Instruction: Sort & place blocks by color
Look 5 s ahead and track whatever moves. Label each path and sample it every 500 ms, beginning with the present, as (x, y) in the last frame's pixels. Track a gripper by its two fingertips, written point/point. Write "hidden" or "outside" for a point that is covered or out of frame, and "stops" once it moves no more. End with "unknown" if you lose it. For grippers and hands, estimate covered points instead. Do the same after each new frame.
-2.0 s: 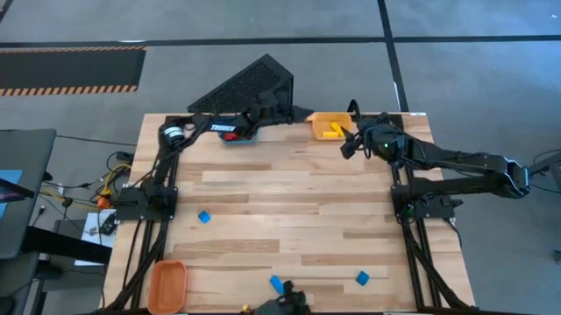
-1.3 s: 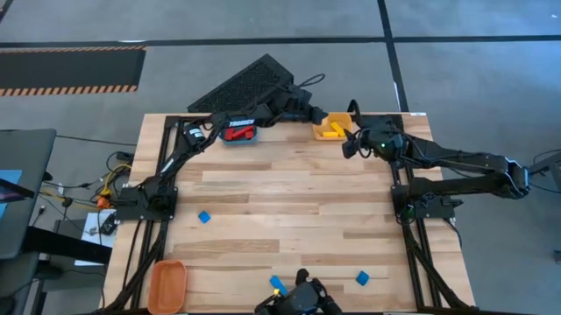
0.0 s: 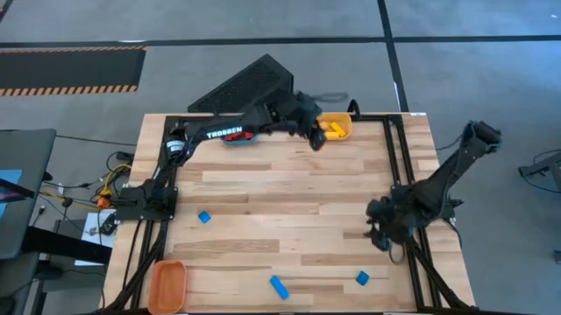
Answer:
blue cube: (362, 278) (362, 278) (362, 278) hidden hidden (309, 227) (293, 208) (287, 198) (285, 191) (284, 190) (277, 193)
robot's left gripper: (319, 124)/(324, 131) (305, 155)/(310, 163) (275, 167)/(280, 175) (258, 187)/(263, 197) (253, 187)/(258, 196) (274, 193)/(278, 200) (281, 193)/(288, 204) (284, 189)/(292, 198) (288, 190)/(292, 195) (289, 192)/(291, 194) (281, 186)/(282, 188)
robot's right gripper: (362, 235)/(366, 223) (368, 273)/(364, 258) (368, 285)/(359, 270) (363, 283)/(356, 273) (343, 269)/(341, 260) (309, 232)/(310, 224) (293, 213)/(295, 204) (287, 201)/(288, 191) (285, 196)/(286, 187) (284, 194)/(286, 185) (284, 197)/(288, 183)

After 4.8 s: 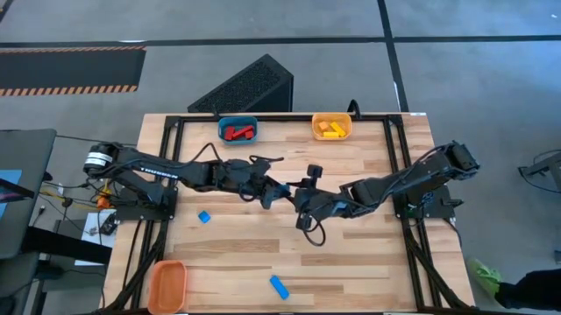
blue cube: (284, 190) (266, 197) (241, 217) (204, 251) (180, 271) (166, 285) hidden hidden (171, 290) stops
robot's left gripper: (288, 191)/(290, 192) (276, 186)/(278, 188) (244, 219)/(245, 221) (204, 256)/(204, 260) (181, 272)/(181, 276) (164, 284)/(163, 289) (166, 282)/(164, 291) (169, 271)/(171, 284) (190, 225)/(197, 236) (199, 203)/(207, 212) (198, 206)/(207, 213)
robot's right gripper: (284, 195)/(286, 184) (284, 197)/(289, 182) (287, 191)/(294, 179) (277, 203)/(284, 194) (253, 228)/(260, 219) (226, 234)/(232, 225) (224, 237)/(228, 224) (225, 232)/(226, 216) (221, 222)/(224, 208) (217, 223)/(220, 210) (203, 216)/(209, 198)

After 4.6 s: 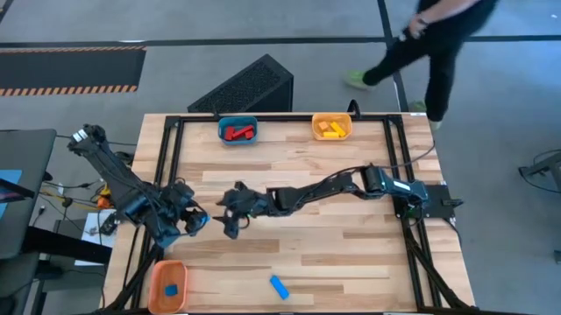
blue cube: (204, 217) (204, 217) (204, 219) (204, 220) (204, 223) (202, 227) hidden hidden hidden (218, 248) (214, 244)
robot's left gripper: (198, 204)/(206, 212) (198, 208)/(207, 213) (189, 201)/(200, 206) (187, 206)/(198, 210) (189, 211)/(200, 215) (190, 217)/(202, 220) (194, 232)/(206, 235) (196, 234)/(206, 239) (209, 248)/(217, 251) (217, 245)/(221, 251) (212, 239)/(215, 248)
robot's right gripper: (213, 219)/(217, 205) (202, 217)/(206, 197) (200, 218)/(201, 199) (203, 226)/(200, 207) (205, 228)/(204, 209) (203, 242)/(199, 223) (211, 257)/(206, 240) (212, 243)/(209, 226) (216, 235)/(213, 220) (225, 240)/(220, 225) (232, 226)/(229, 213)

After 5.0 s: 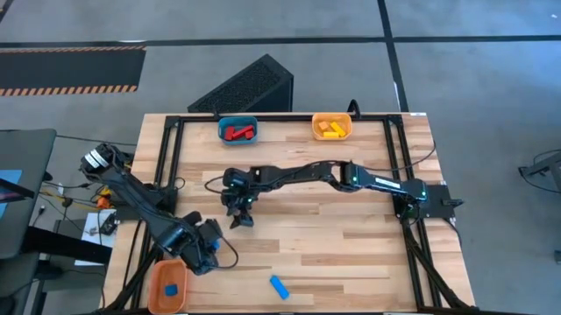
blue cube: (214, 244) hidden hidden hidden hidden (179, 278) stops
long blue block: (279, 287) (279, 287) (279, 287) (279, 287) (279, 287) (279, 287) (279, 287) hidden hidden hidden (268, 297)
robot's left gripper: (212, 239)/(215, 248) (196, 255)/(199, 264) (179, 277)/(182, 286) (168, 272)/(172, 281) (167, 263)/(176, 278) (205, 248)/(209, 263) (223, 221)/(222, 236) (244, 199)/(245, 214) (234, 199)/(235, 213) (228, 201)/(230, 214) (222, 202)/(225, 215)
robot's right gripper: (232, 226)/(229, 213) (233, 225)/(231, 211) (232, 229)/(231, 214) (234, 228)/(234, 213) (239, 220)/(241, 207) (267, 215)/(268, 204) (281, 253)/(285, 247) (278, 283)/(283, 278) (278, 295)/(290, 284) (274, 291)/(285, 281) (280, 294)/(291, 284)

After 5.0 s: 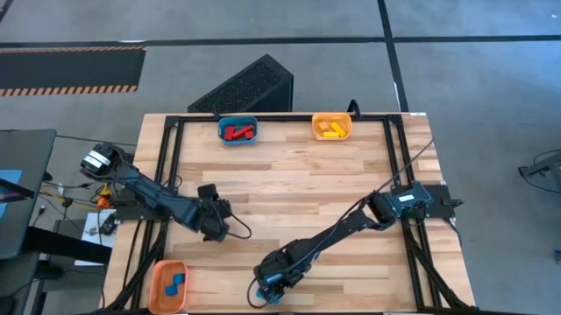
long blue block: (268, 297) (265, 296) (267, 307) (262, 258) (269, 248) (272, 240) (274, 233) (277, 230) (288, 207) (298, 186) (302, 190)
robot's left gripper: (222, 202)/(225, 215) (216, 206)/(220, 220) (213, 208)/(215, 221) (203, 205)/(207, 218) (199, 213)/(205, 226) (199, 212)/(206, 224) (215, 194)/(223, 206) (212, 198)/(220, 209) (238, 197)/(245, 207) (251, 171)/(258, 179) (279, 179)/(285, 181)
robot's right gripper: (280, 294)/(291, 284) (268, 304)/(269, 296) (271, 307)/(271, 307) (264, 261)/(265, 260) (269, 233)/(275, 224) (267, 224)/(281, 217) (267, 228)/(281, 223) (275, 231)/(284, 225) (284, 206)/(286, 203) (296, 181)/(299, 178) (298, 192)/(299, 190)

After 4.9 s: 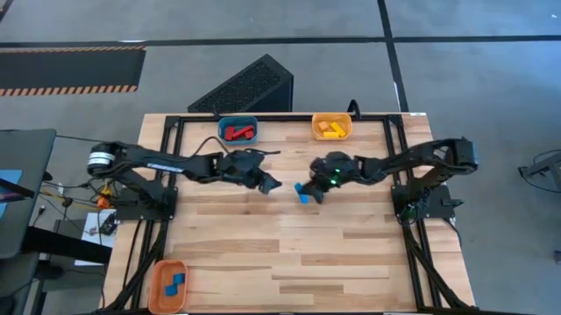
long blue block: (301, 192) (309, 182) (309, 166) stops
robot's left gripper: (275, 180)/(281, 184) (289, 158)/(294, 158) (293, 158)/(297, 163) (303, 160)/(306, 170) (304, 164)/(307, 172) (307, 165)/(309, 173) (319, 167)/(320, 175) (318, 169)/(319, 175) stops
robot's right gripper: (296, 190)/(297, 188) (306, 181)/(306, 178) (309, 165)/(307, 161) (309, 161)/(308, 159) (310, 166)/(308, 163) (311, 164)/(309, 161) (309, 169)/(307, 166) (309, 172)/(307, 168) (309, 170)/(307, 166) (308, 168)/(307, 164) (308, 165)/(307, 162)

